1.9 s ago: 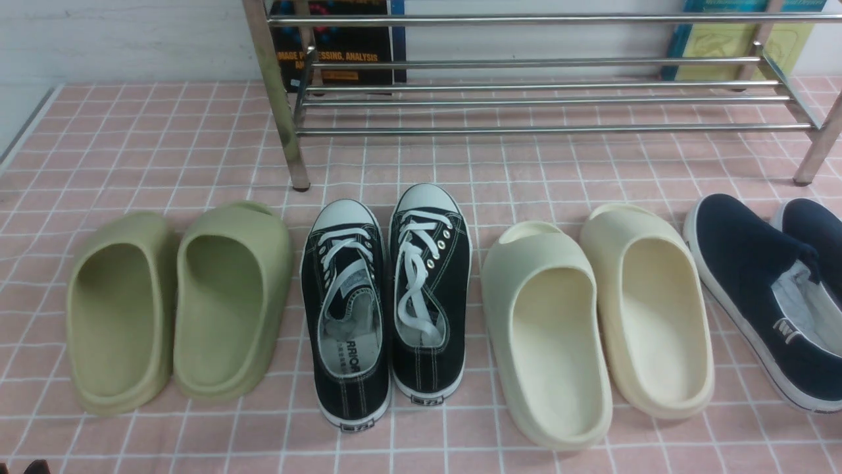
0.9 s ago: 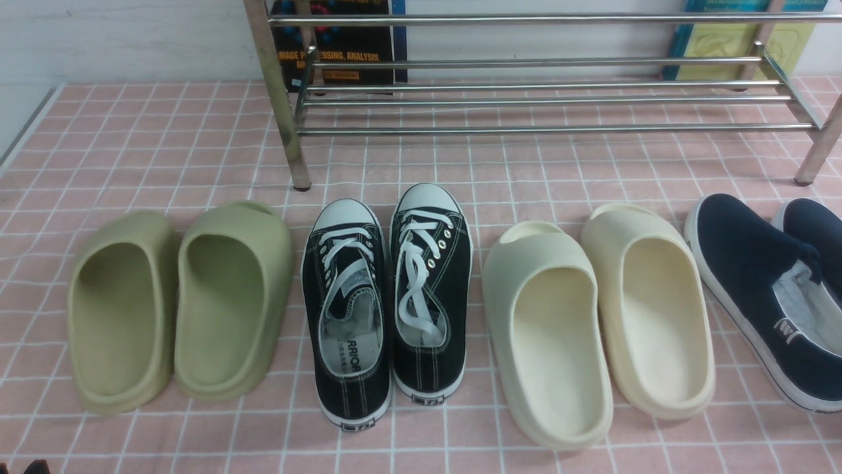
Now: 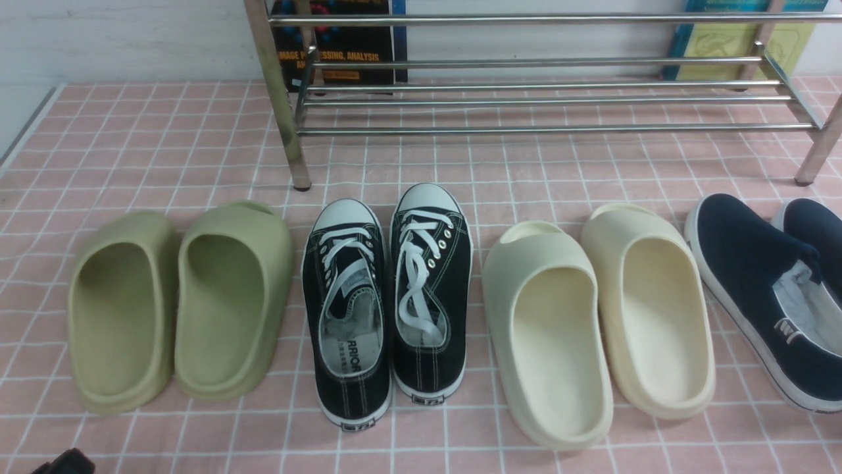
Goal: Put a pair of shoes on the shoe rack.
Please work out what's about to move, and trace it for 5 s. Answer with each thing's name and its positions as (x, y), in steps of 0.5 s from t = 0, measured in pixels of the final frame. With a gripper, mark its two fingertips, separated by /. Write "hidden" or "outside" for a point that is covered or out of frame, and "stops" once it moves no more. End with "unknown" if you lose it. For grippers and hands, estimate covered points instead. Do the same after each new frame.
black canvas sneaker with white laces: (347, 313) (347, 313) (347, 313) (348, 313) (349, 312) (350, 310) (354, 264) (360, 189) (372, 128) (386, 101) (388, 98)
robot's left gripper: (50, 467)/(75, 455) (77, 448)/(79, 427) outside (33, 359)/(84, 366) (278, 344)/(350, 353) (334, 344)/(355, 345) (331, 244)/(333, 244) (325, 124)/(327, 123) (365, 122)/(367, 122) (395, 76)/(397, 75) (384, 88)/(391, 85)

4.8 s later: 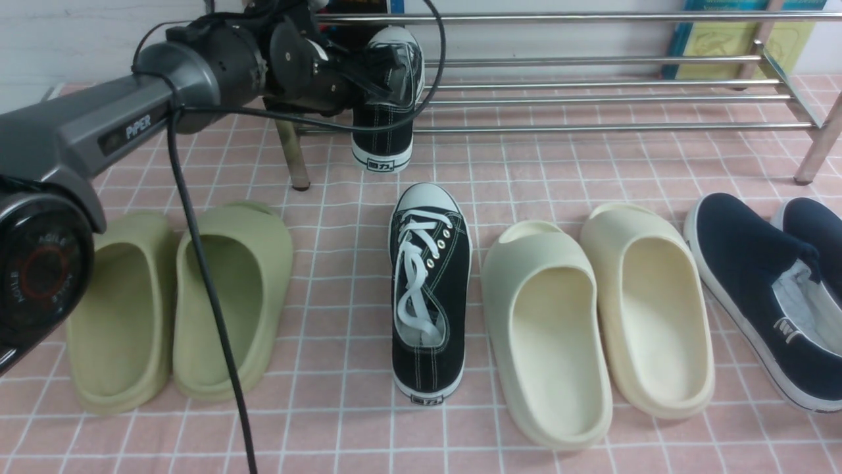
black canvas sneaker with white laces: (430, 292) (430, 292) (430, 292) (430, 292) (436, 271) (451, 217) (455, 171) (450, 143) (446, 116) (445, 112) (449, 109)
robot's left gripper: (388, 86)/(390, 85) (362, 81)/(395, 69) (318, 157)/(363, 165) (379, 311)/(425, 325) (408, 311)/(430, 315) (423, 239)/(425, 239) (452, 168)/(454, 168) (455, 112)/(457, 111) (437, 100)/(448, 96) (402, 47)/(431, 43) (371, 171)/(372, 171)

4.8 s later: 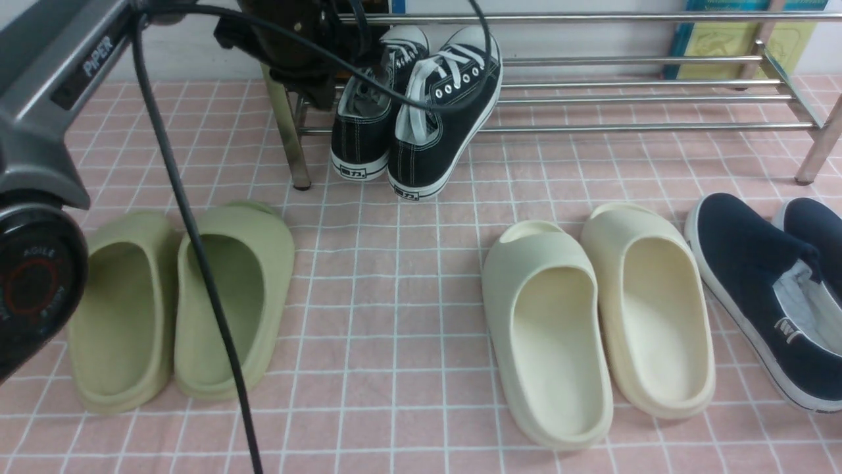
black canvas sneaker with white laces: (378, 101) (380, 101) (382, 101) (382, 101) (389, 97) (397, 90) stops
black canvas sneaker with white laces: (445, 113) (456, 102) (464, 95) stops
robot's left gripper: (357, 99)/(359, 99) (421, 179)/(421, 179) (448, 149)/(448, 148) (403, 94)/(404, 94) (375, 179)/(376, 179) (407, 154)/(409, 153) (344, 17)/(348, 18) outside outside outside outside

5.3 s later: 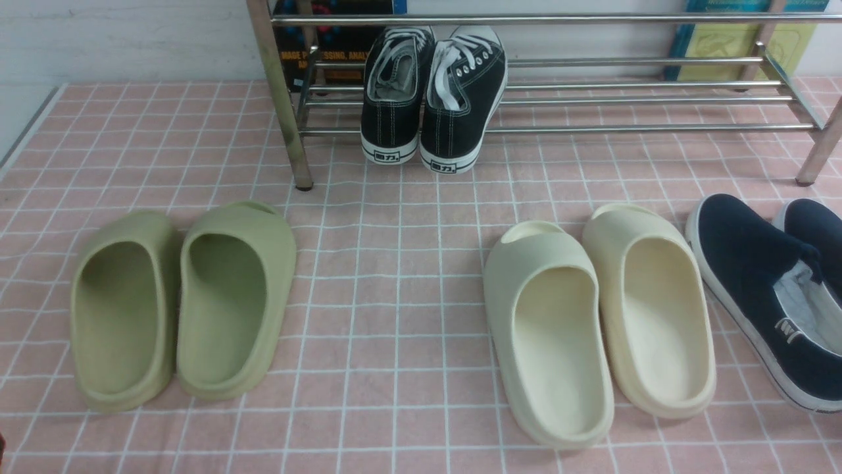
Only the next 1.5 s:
robot's left gripper: outside (32, 465)/(32, 465) stops

